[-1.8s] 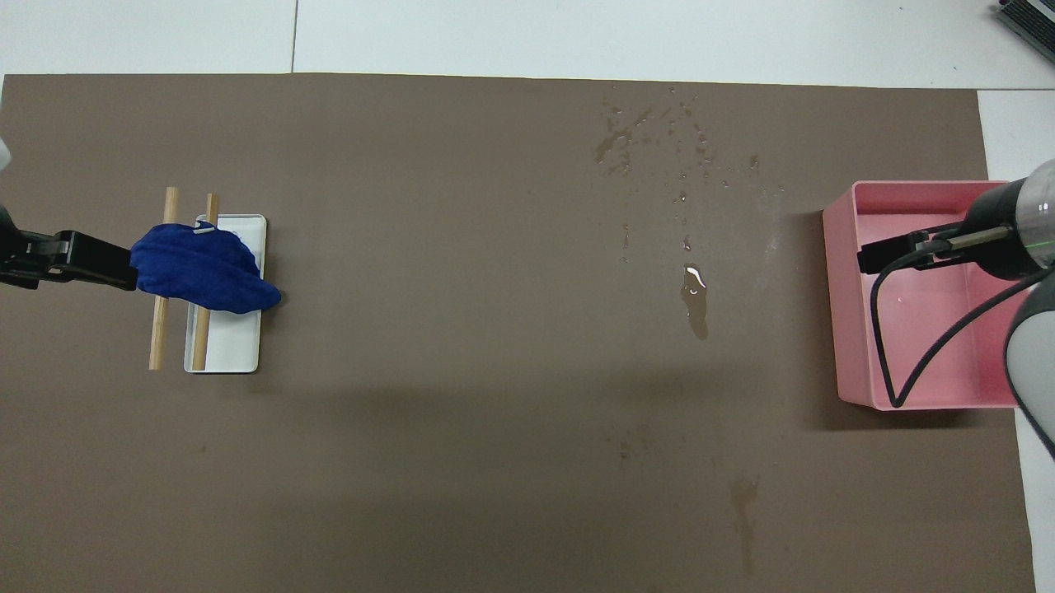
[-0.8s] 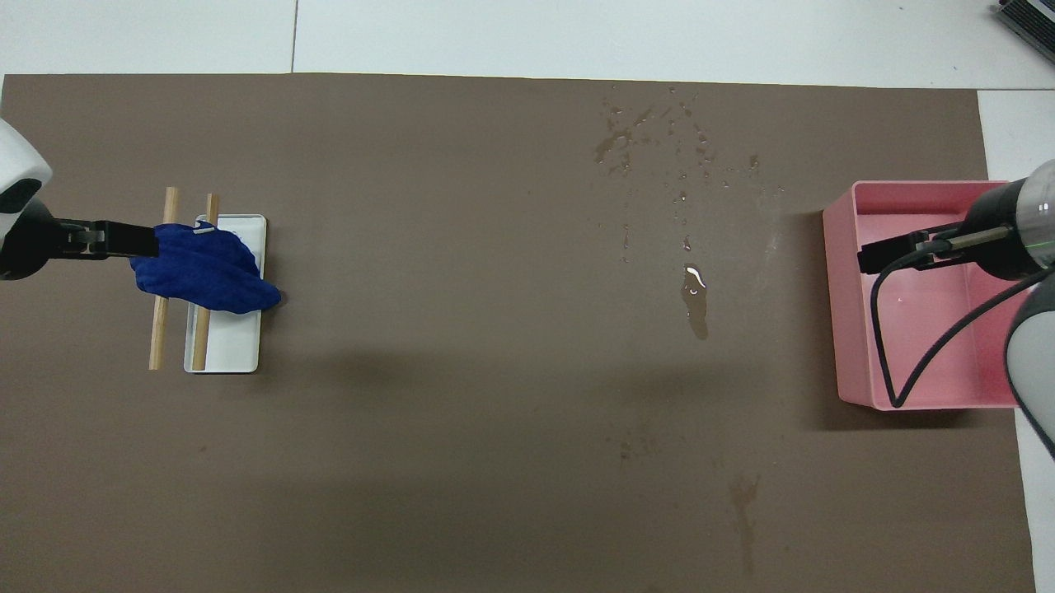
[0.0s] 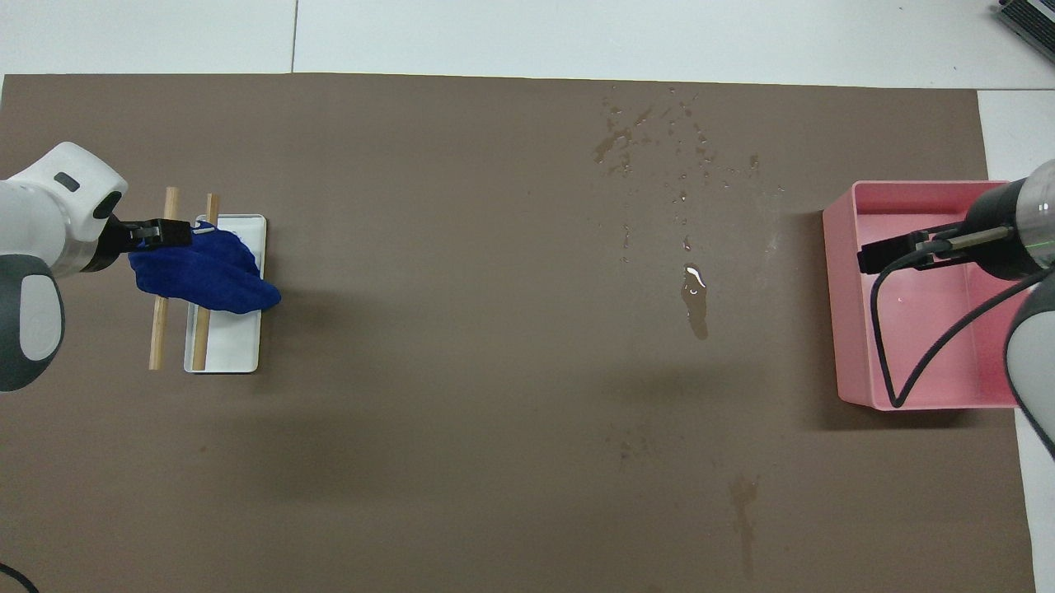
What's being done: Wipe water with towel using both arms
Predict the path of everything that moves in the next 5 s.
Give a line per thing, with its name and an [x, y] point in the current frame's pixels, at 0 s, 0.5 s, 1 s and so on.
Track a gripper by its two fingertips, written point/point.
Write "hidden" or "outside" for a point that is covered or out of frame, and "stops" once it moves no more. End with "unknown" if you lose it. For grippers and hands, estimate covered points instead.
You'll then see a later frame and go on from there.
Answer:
blue towel: [204, 269] [206, 267] [202, 264] [194, 258] [274, 246] [425, 230] [538, 224] [583, 238] [612, 249] [622, 257] [627, 254]
robot's left gripper: [179, 236]/[108, 245] [182, 249]/[141, 256] [173, 249]/[146, 253] [159, 244]/[144, 247] [211, 204]/[202, 216] [388, 197]/[387, 214] [508, 201]/[512, 218] [552, 222]/[557, 239] [586, 226]/[592, 243] [600, 237]/[606, 253] [600, 239]/[608, 261]
robot's right gripper: [949, 250]/[866, 263] [949, 250]/[866, 263] [949, 250]/[866, 263] [949, 250]/[866, 263] [948, 250]/[865, 263] [898, 271]/[822, 266] [778, 292]/[723, 241] [689, 271]/[670, 191] [628, 280]/[612, 203] [630, 278]/[612, 227] [628, 261]/[620, 244]

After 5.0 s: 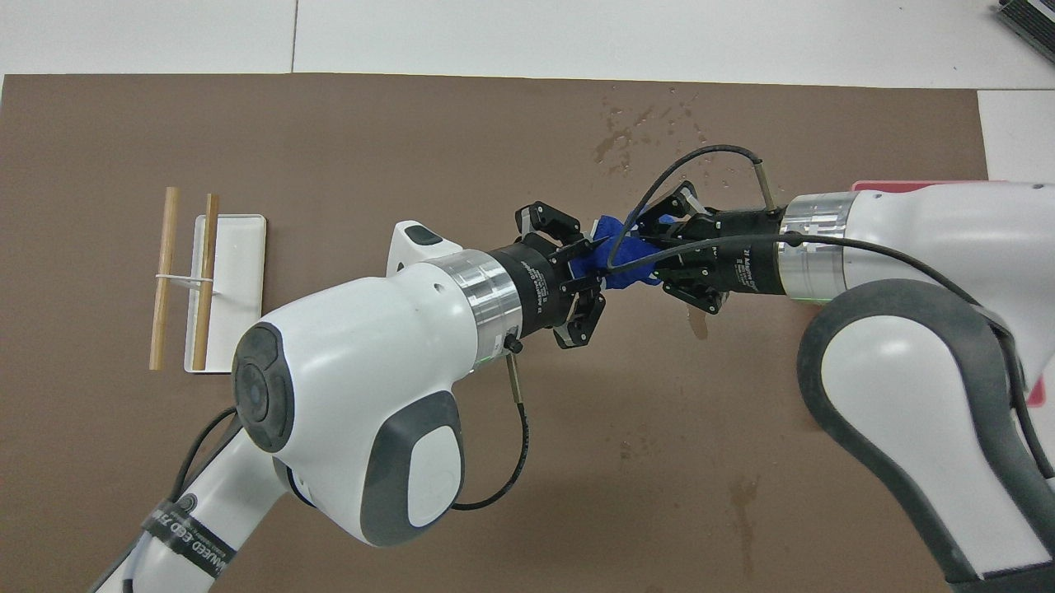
blue towel: [625, 252] [660, 286] [686, 318] [687, 326] [687, 291] [691, 252] [687, 226] [689, 209] [719, 200] [782, 194] [965, 194]
robot's left gripper: [601, 239]/[608, 261] [523, 170]/[544, 243] [418, 154]/[401, 229] [370, 217]/[302, 251] [249, 247]/[166, 254] [174, 259]/[85, 259] [187, 281]/[101, 281] [183, 282]/[96, 282] [167, 284]/[80, 285] [156, 286]/[67, 288] [140, 299]/[46, 301]
robot's right gripper: [628, 262]/[620, 243] [641, 292]/[630, 282] [707, 340]/[693, 342] [694, 339]/[682, 342] [706, 296]/[694, 299] [702, 258]/[691, 262] [699, 229]/[687, 233] [705, 213]/[693, 217] [720, 207]/[709, 212] [805, 200]/[791, 207] [1006, 197]/[990, 207]

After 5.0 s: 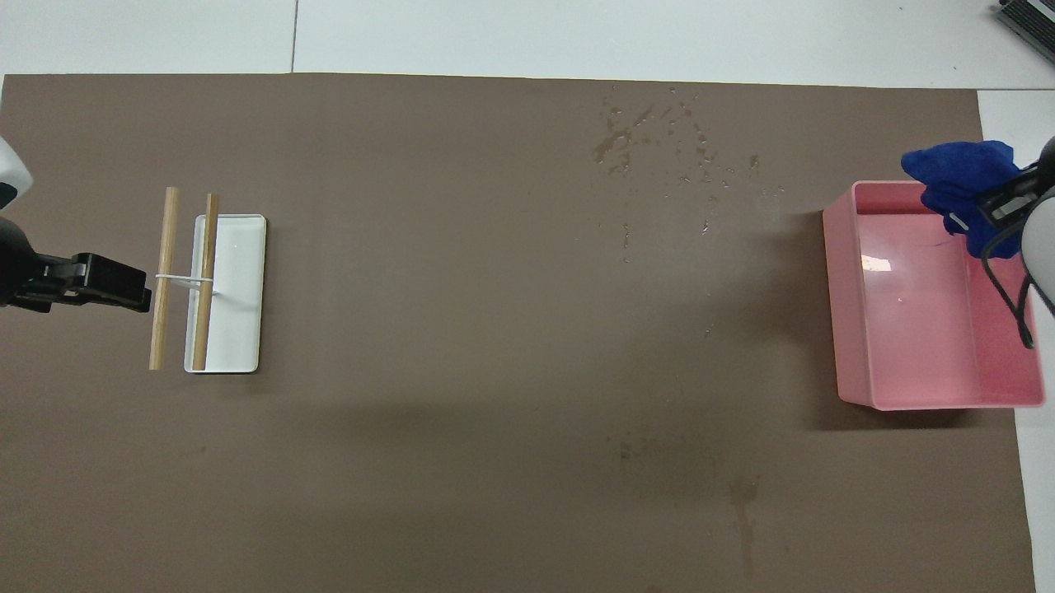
blue towel: [968, 191] [929, 236] [891, 281] stops
robot's right gripper: [1004, 193]/[988, 204] [948, 247]/[931, 258] [982, 231]/[915, 270] [942, 260]/[860, 300] [941, 259]/[856, 298] [940, 251]/[855, 284] [946, 247]/[862, 277] [953, 243]/[867, 271] [955, 243]/[869, 270] [977, 247]/[888, 264] [995, 249]/[911, 258]

